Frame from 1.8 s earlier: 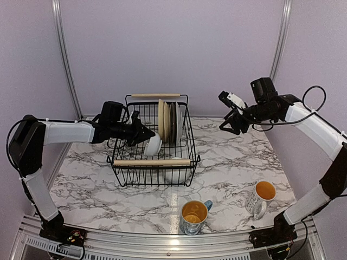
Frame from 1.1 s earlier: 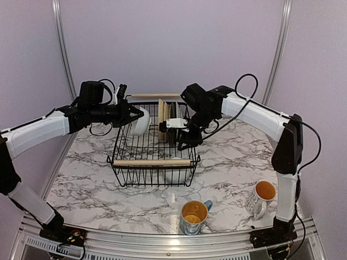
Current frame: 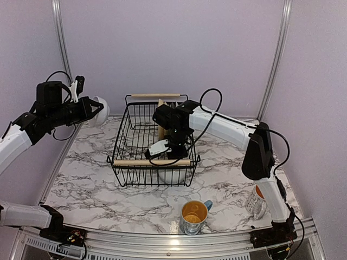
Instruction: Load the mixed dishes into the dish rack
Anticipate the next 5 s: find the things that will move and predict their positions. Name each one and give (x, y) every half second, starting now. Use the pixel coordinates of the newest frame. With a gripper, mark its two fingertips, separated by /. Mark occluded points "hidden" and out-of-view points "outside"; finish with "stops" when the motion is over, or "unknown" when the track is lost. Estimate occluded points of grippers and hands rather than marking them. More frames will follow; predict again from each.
small white bowl: (99, 111) (100, 115) (112, 119) (126, 124) (146, 136) (158, 143) (159, 148) (159, 152) (157, 151) (155, 149) (158, 153)
robot's left gripper: (102, 106)/(102, 106) (101, 109)/(102, 109) (103, 113)/(103, 112) (127, 119)/(127, 118) (151, 131)/(151, 130) (159, 134)/(160, 133) (159, 141)/(160, 140) (159, 141)/(159, 141) (152, 140)/(152, 139) (154, 138)/(155, 137) (160, 142)/(161, 141)
robot's right gripper: (172, 163)/(171, 159) (149, 159)/(148, 154) (151, 155)/(149, 145) (170, 144)/(170, 132) (185, 133)/(186, 120) (186, 146)/(184, 132) (182, 159)/(178, 145) (175, 170)/(170, 155) (173, 175)/(167, 160) (171, 177)/(166, 163) (173, 170)/(172, 166)

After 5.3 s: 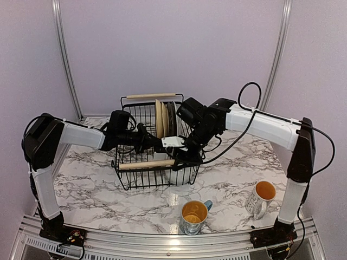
small white bowl: (160, 155) (154, 155) (153, 152) (159, 153) (161, 156) (161, 155) (161, 153) (159, 154) stops
cream plate: (159, 120) (159, 120) (158, 120) (158, 121) (157, 121) (157, 121) (157, 121) (156, 121) (155, 122) stops
robot's left gripper: (160, 143)/(160, 142) (149, 145)/(150, 143) (154, 140)/(154, 139) (162, 143)/(163, 142) (159, 141)/(159, 141) (155, 143)/(155, 143) (158, 141)/(158, 140) (157, 143)/(157, 142) (153, 147)/(155, 143) (144, 147)/(146, 144) (138, 147)/(141, 144)

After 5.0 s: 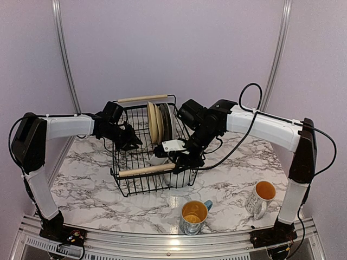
small white bowl: (158, 156) (159, 155) (160, 155) (160, 155) (160, 155) (160, 156) (158, 157) (160, 155) (163, 153) (165, 152) (162, 155)
robot's left gripper: (138, 147)/(141, 144) (147, 134)/(152, 131) (164, 141)/(169, 141) (164, 151)/(169, 153) (168, 157)/(170, 158) (169, 159)/(169, 159) (166, 158)/(167, 158) (166, 150)/(166, 150) (164, 145)/(164, 145) (162, 144)/(162, 144) (161, 147)/(161, 147)
robot's right gripper: (174, 173)/(173, 170) (175, 174)/(173, 170) (178, 167)/(174, 156) (190, 150)/(188, 139) (191, 155)/(189, 144) stops

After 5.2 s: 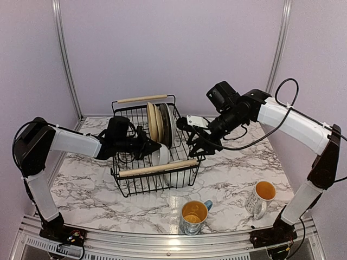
small white bowl: (161, 155) (156, 155) (161, 154) (163, 154) (164, 153) (159, 154) (155, 154) (150, 148) (138, 151) (131, 152) (131, 151)
robot's left gripper: (160, 147)/(160, 147) (155, 147)/(155, 146) (159, 145)/(159, 145) (164, 140)/(164, 140) (162, 146)/(162, 145) (160, 147)/(160, 146) (155, 147)/(156, 146) (150, 154)/(152, 151) (142, 156)/(142, 156) (137, 131)/(141, 129) (99, 124)/(107, 122)
robot's right gripper: (190, 156)/(188, 144) (189, 156)/(187, 145) (184, 169)/(179, 156) (181, 172)/(177, 158) (181, 173)/(177, 159) (178, 170)/(173, 155) (176, 174)/(171, 158) (174, 176)/(170, 160) (175, 177)/(171, 161) (172, 166)/(167, 150) (147, 146)/(148, 133)

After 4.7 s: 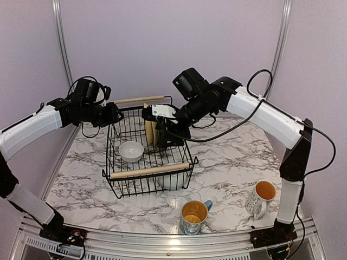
small white bowl: (131, 151) (131, 151) (133, 151) (136, 152) (157, 150) (162, 151) (164, 151) (164, 151) (164, 151) (161, 152) (159, 157)
black wire dish rack: (146, 148) (146, 148) (149, 148) (153, 148) (175, 148) (181, 148) stops
large white bowl: (171, 177) (171, 177) (174, 176) (178, 175) (197, 177) (203, 177) stops
cream plate: (148, 124) (148, 124) (149, 124) (151, 124) (174, 124) (180, 124) stops
tan plate: (155, 126) (155, 126) (156, 125) (158, 125) (180, 126) (186, 126) stops
dark plate: (162, 127) (162, 127) (163, 127) (165, 127) (188, 129) (193, 129) stops
white plate: (167, 126) (167, 126) (168, 126) (170, 126) (193, 128) (199, 129) stops
robot's left gripper: (117, 119)/(123, 117) (96, 129)/(104, 126) (107, 146)/(114, 143) (119, 148)/(121, 147) (142, 144)/(144, 143) (147, 146)/(152, 145) (145, 144)/(151, 142) (112, 125)/(118, 120) (111, 131)/(116, 127) stops
robot's right gripper: (159, 147)/(157, 130) (144, 152)/(145, 140) (148, 154)/(149, 142) (154, 146)/(156, 133) (157, 149)/(158, 135) (156, 150)/(157, 138) (160, 144)/(162, 131) (162, 157)/(163, 146) (162, 156)/(162, 154) (159, 153)/(159, 153) (158, 152)/(158, 152)

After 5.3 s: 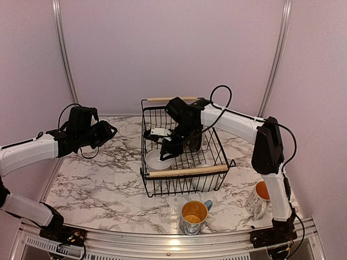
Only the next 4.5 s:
small white bowl: (158, 160) (158, 161) (158, 159) (159, 156) (161, 151) (158, 151) (156, 154) (157, 157) (158, 160) (159, 160)
robot's left gripper: (110, 134)/(116, 130) (109, 134)/(115, 129) (109, 135)/(115, 130) (109, 135)/(115, 131) (110, 135)/(115, 130) (109, 134)/(115, 129) (108, 135)/(114, 130) (107, 137)/(113, 133) (104, 139)/(110, 134) (104, 139)/(110, 134)
robot's right gripper: (162, 160)/(162, 155) (160, 171)/(159, 164) (160, 170)/(160, 168) (161, 168)/(161, 168) (164, 145)/(164, 145) (159, 148)/(159, 148) (160, 142)/(160, 142) (161, 147)/(161, 147) (163, 149)/(164, 150) (167, 149)/(170, 151)

